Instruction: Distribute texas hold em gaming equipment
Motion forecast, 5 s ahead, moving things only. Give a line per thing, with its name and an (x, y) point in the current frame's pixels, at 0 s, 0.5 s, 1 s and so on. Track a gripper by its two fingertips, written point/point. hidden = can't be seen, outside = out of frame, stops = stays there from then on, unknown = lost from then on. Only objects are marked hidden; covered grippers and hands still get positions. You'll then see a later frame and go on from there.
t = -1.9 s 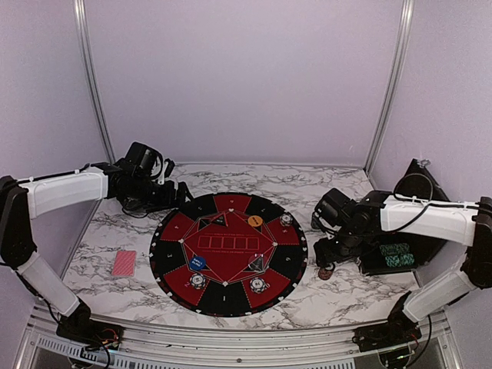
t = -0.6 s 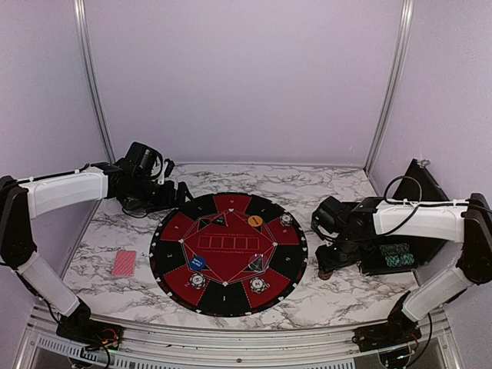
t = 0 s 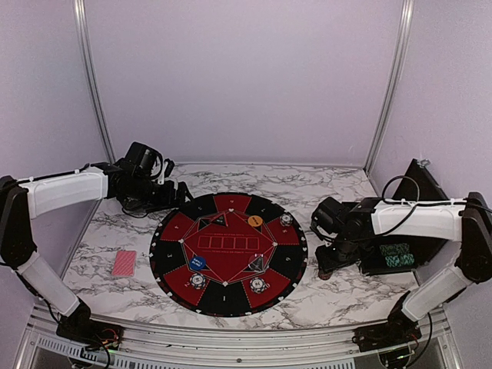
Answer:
left gripper: (179, 206)/(193, 200) (179, 206)/(193, 200) (174, 206)/(188, 200) (165, 207)/(178, 201) (154, 207)/(167, 201) (140, 207)/(153, 201) stops
right gripper: (324, 271)/(323, 263) (324, 270)/(323, 262) (305, 264)/(304, 256) (269, 259)/(269, 251) (233, 255)/(234, 248) (193, 267)/(195, 260) (184, 273)/(187, 267) (180, 279)/(183, 271) stops

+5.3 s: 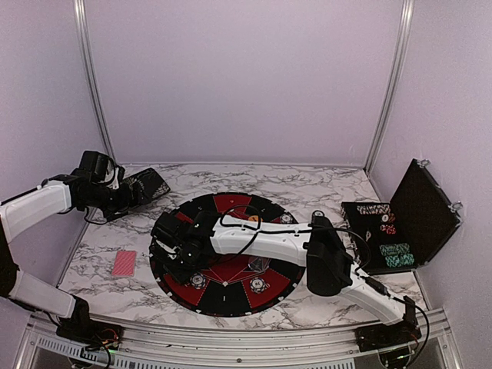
left gripper: (137, 207)/(150, 201) (137, 207)/(150, 201) (139, 209)/(152, 204) (159, 203)/(172, 198) (178, 198)/(192, 192) stops
right gripper: (179, 283)/(184, 271) (179, 279)/(184, 268) (193, 251)/(197, 241) (251, 255)/(251, 245) (307, 260)/(305, 250) (320, 267)/(318, 257) (323, 272)/(321, 261) stops

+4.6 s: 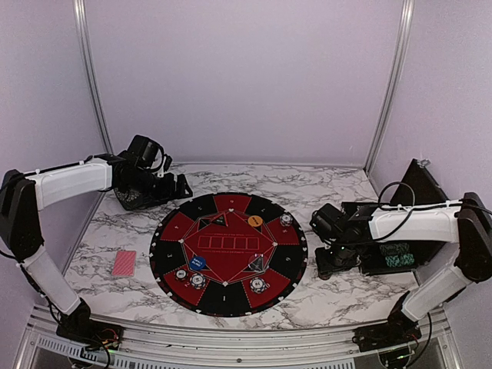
right gripper: (323, 274)/(321, 266) (322, 271)/(321, 263) (321, 267)/(319, 259) (317, 262)/(316, 254) (305, 252)/(304, 245) (294, 242)/(293, 235) (290, 238)/(288, 231) (290, 236)/(288, 229) stops

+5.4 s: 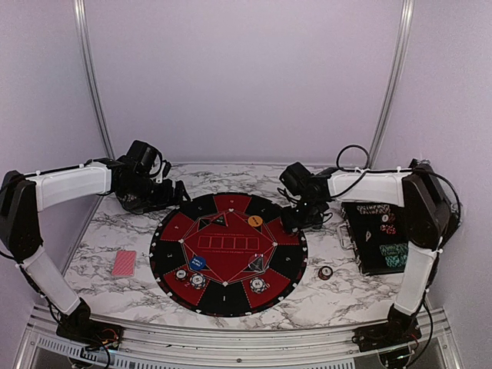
right gripper: (288, 233)/(287, 224) (308, 253)/(306, 243) (315, 270)/(314, 259) (318, 277)/(317, 266) (320, 279)/(319, 270) (320, 277)/(318, 269) (307, 276)/(305, 268) (285, 279)/(284, 271) (270, 281)/(269, 273) stops

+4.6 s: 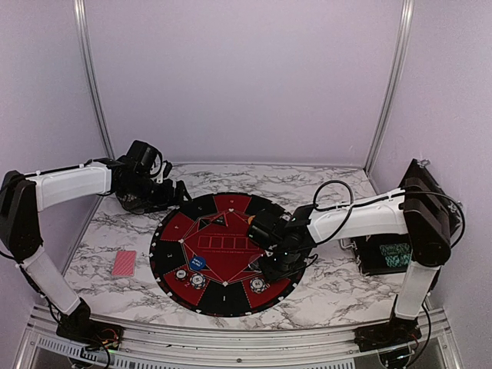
right gripper: (269, 282)/(268, 274) (269, 282)/(268, 274) (269, 282)/(268, 274) (268, 283)/(267, 273) (268, 282)/(267, 271) (268, 279)/(267, 268) (283, 249)/(283, 239) (309, 226)/(308, 217) (314, 214)/(312, 207) stops

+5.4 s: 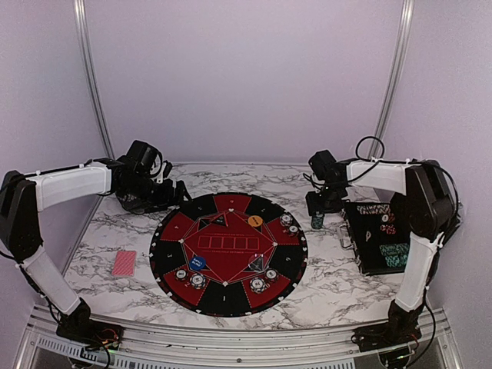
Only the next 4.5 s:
right gripper: (314, 216)/(312, 208) (314, 217)/(312, 210) (314, 218)/(313, 211) (315, 218)/(313, 212) (315, 218)/(313, 212) (315, 218)/(314, 212) (315, 216)/(314, 210) (316, 214)/(314, 208) (312, 211)/(311, 205) (300, 217)/(298, 211)

